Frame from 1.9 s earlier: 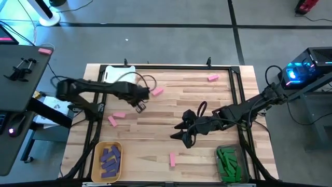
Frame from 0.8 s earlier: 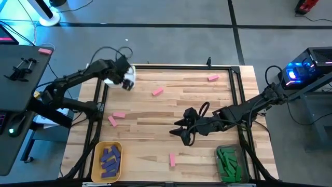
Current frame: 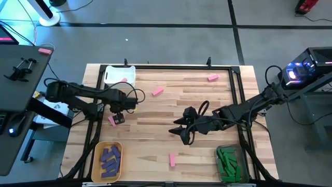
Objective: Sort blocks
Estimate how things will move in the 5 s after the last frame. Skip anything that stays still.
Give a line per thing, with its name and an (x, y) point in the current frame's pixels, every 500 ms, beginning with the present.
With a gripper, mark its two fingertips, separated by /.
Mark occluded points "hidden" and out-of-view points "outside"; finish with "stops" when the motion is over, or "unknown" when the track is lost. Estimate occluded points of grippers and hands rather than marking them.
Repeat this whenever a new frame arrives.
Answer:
pink block: (119, 115) hidden hidden hidden hidden (121, 81) stops
robot's left gripper: (115, 109)/(117, 116) (117, 111)/(118, 119) (123, 115)/(124, 117) (133, 80)/(134, 81) (117, 72)/(122, 74) (124, 86)/(132, 89) (118, 112)/(125, 111) (117, 120)/(125, 120) (111, 122)/(111, 122) stops

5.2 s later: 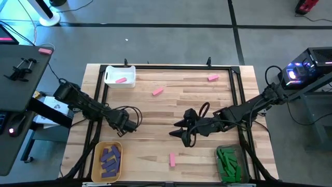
pink block: hidden hidden hidden (152, 131) (151, 131) (151, 131) hidden hidden hidden hidden (120, 78)
robot's left gripper: (114, 124)/(114, 124) (152, 126)/(152, 126) (156, 118)/(156, 118) (154, 131)/(152, 137) (155, 124)/(153, 133) (153, 126)/(150, 135) (149, 128)/(149, 129) (132, 83)/(133, 83) (118, 70)/(122, 71) (145, 89)/(148, 91) (149, 123)/(150, 129)
robot's right gripper: (171, 132)/(174, 126) (171, 131)/(174, 125) (172, 133)/(174, 127) (173, 138)/(175, 132) (173, 136)/(175, 130) (173, 136)/(176, 130) (173, 136)/(176, 130) (174, 137)/(177, 131) (174, 137)/(177, 131) (177, 147)/(179, 141) (178, 173)/(182, 168)

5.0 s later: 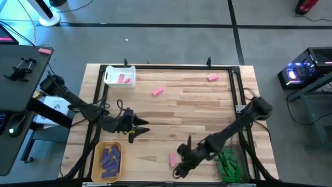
pink block: (172, 159) hidden hidden hidden hidden hidden (167, 106) (165, 104) (164, 103) (156, 95) (128, 69)
robot's left gripper: (149, 123)/(150, 129) (149, 117)/(150, 123) (149, 121)/(150, 127) (148, 112)/(149, 118) (144, 101)/(145, 109) (150, 98)/(151, 107) (161, 93)/(159, 100) (168, 100)/(166, 105) (168, 101)/(167, 102) (158, 93)/(157, 94) (124, 73)/(124, 74)
robot's right gripper: (178, 173)/(182, 168) (168, 167)/(175, 164) (172, 161)/(179, 160) (172, 160)/(178, 159) (175, 149)/(175, 149) (172, 119)/(172, 119) (169, 105)/(169, 105) (169, 103)/(169, 103) (167, 105)/(168, 104) (169, 95)/(170, 90) (176, 93)/(176, 87)

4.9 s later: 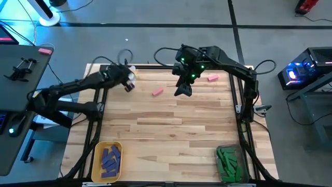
pink block: (130, 70) (121, 66) (123, 73) (123, 77) hidden hidden hidden hidden hidden (125, 76) (125, 76)
robot's left gripper: (127, 75)/(128, 75) (120, 72)/(120, 72) (117, 72)/(122, 74) (145, 74)/(149, 78) (154, 83)/(157, 88) (155, 89)/(159, 94) (155, 94)/(155, 96) (162, 82)/(162, 83) (161, 95)/(161, 97) (158, 94)/(158, 95) (162, 93)/(162, 95)
robot's right gripper: (176, 93)/(177, 87) (179, 95)/(179, 88) (183, 99)/(183, 92) (189, 93)/(190, 86) (215, 102)/(219, 98) (205, 110)/(207, 108) (197, 109)/(199, 107) (180, 97)/(181, 97) (162, 104)/(166, 103) (162, 99)/(166, 98) (163, 98)/(166, 97)

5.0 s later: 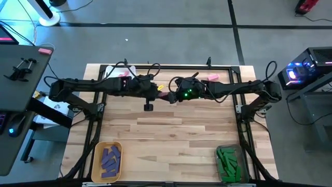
pink block: (162, 95) (163, 95) (162, 93) (147, 87) (137, 82) (129, 78) (125, 79) stops
robot's left gripper: (162, 93)/(162, 95) (162, 94)/(162, 96) (151, 89)/(151, 96) (130, 76)/(134, 82) (119, 67)/(123, 71) (122, 68)/(125, 71) (122, 65)/(125, 69) (125, 63)/(127, 66) (130, 63)/(133, 67) stops
robot's right gripper: (163, 98)/(166, 97) (165, 96)/(165, 96) (165, 94)/(165, 94) (152, 87)/(152, 87) (130, 77)/(130, 77) (131, 77)/(132, 76) (127, 80)/(131, 79) (162, 74)/(167, 69) (204, 82)/(211, 82) (212, 82)/(212, 82) (211, 80)/(211, 80)

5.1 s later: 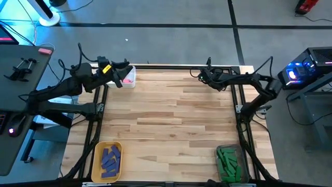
pink block: hidden hidden hidden hidden hidden hidden (176, 112) (173, 110) (167, 105) hidden hidden
robot's left gripper: (130, 62)/(133, 66) (130, 62)/(133, 66) (130, 62)/(133, 66) (143, 71)/(146, 76) (159, 95)/(161, 101) (172, 104)/(169, 111) (180, 109)/(177, 115) (175, 107)/(171, 112) (169, 105)/(167, 110) (164, 102)/(164, 107) (158, 101)/(162, 104)
robot's right gripper: (211, 80)/(211, 80) (210, 79)/(210, 79) (203, 84)/(203, 84) (185, 103)/(185, 103) (177, 124)/(177, 124) (183, 118)/(183, 118) (186, 113)/(186, 113) (186, 113)/(186, 113) (186, 112)/(186, 112) (187, 111)/(187, 111) (188, 109)/(188, 109)

